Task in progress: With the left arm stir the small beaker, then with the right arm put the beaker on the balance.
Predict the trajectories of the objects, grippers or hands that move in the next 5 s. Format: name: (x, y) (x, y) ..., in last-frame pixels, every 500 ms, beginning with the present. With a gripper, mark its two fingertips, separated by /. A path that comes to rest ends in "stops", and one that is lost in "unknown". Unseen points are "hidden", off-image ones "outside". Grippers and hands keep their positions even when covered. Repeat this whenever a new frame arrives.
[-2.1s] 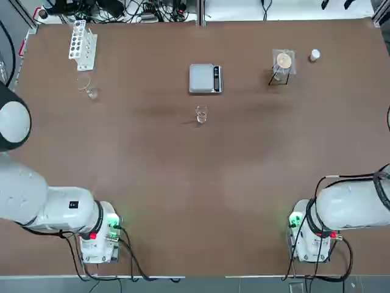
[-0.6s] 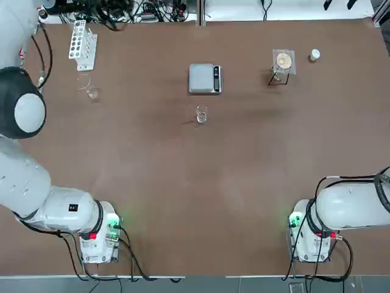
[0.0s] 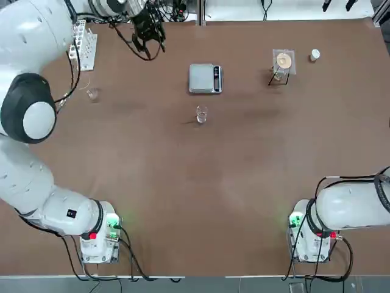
left gripper: (149, 57)/(164, 51) (165, 78)/(178, 71) (175, 93)/(187, 87) (183, 108)/(194, 102) (185, 111)/(195, 106) (187, 112)/(196, 108) (188, 112)/(195, 109) (189, 111)/(196, 108) stops

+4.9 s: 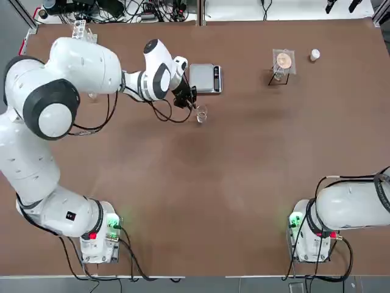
left gripper: (191, 110)/(196, 108) (191, 109)/(196, 108) (192, 109)/(195, 108) (193, 108)/(195, 107) (193, 107)/(195, 106) (194, 106)/(197, 105) (195, 105)/(198, 103) (196, 103)/(198, 102) (195, 101)/(198, 99) (197, 100)/(199, 99) (199, 102)/(201, 101)

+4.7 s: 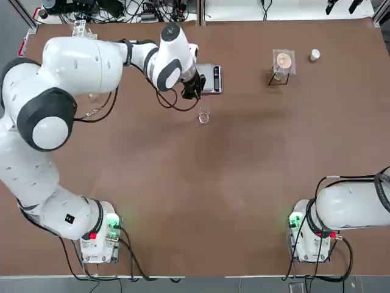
left gripper: (198, 100)/(200, 99) (199, 103)/(202, 102) (201, 106)/(204, 105) (200, 107)/(203, 106) (199, 106)/(202, 106) (203, 106)/(206, 106) stops

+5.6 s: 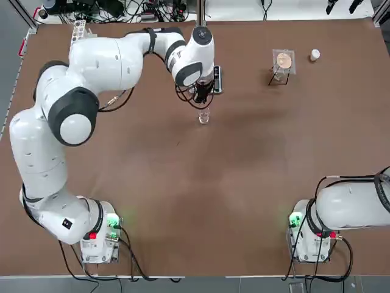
glass stirring rod: (204, 110) (204, 110) (204, 110) (204, 109) (204, 107) (204, 104) (202, 99) (191, 90) (167, 71) (118, 66) (78, 63)
left gripper: (202, 104)/(205, 103) (202, 104)/(205, 103) (202, 104)/(205, 104) (202, 104)/(205, 103) (202, 101)/(205, 101) (203, 98)/(206, 97) (200, 93)/(204, 93) (189, 83)/(192, 82) (164, 62)/(167, 62) (113, 57)/(116, 56) (70, 53)/(72, 52)

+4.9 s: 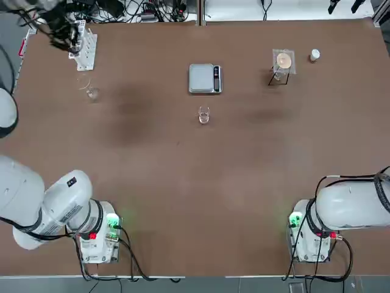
glass stirring rod: (79, 62) (71, 67) (73, 72) (74, 76) (79, 81) (82, 85) stops
left gripper: (72, 53)/(74, 51) (62, 57)/(65, 55) (63, 65)/(66, 63) (63, 68)/(66, 66) (69, 73)/(71, 71) (73, 76)/(76, 74) (73, 79)/(76, 77) (72, 80)/(76, 77) (65, 77)/(71, 72) (51, 64)/(60, 58) (41, 38)/(54, 31)
right gripper: (330, 13)/(353, 12) (329, 13)/(353, 13) (327, 13)/(351, 12) (327, 13)/(350, 12) (327, 13)/(350, 12) (327, 13)/(350, 12) (327, 13)/(350, 12) (327, 13)/(350, 12) (327, 13)/(350, 12) (321, 13)/(344, 11) (299, 11)/(321, 8)

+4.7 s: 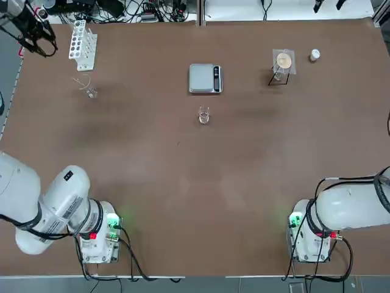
left gripper: (46, 56)/(57, 49) (38, 26)/(52, 18) outside outside outside outside outside outside outside outside outside
right gripper: (316, 12)/(338, 9) (288, 10)/(310, 8) (261, 15)/(280, 12) (257, 17)/(255, 26) (249, 23)/(243, 38) (239, 41)/(236, 56) (235, 56)/(232, 74) (230, 72)/(229, 92) (226, 84)/(224, 103) (222, 95)/(220, 114) (218, 103)/(216, 121)

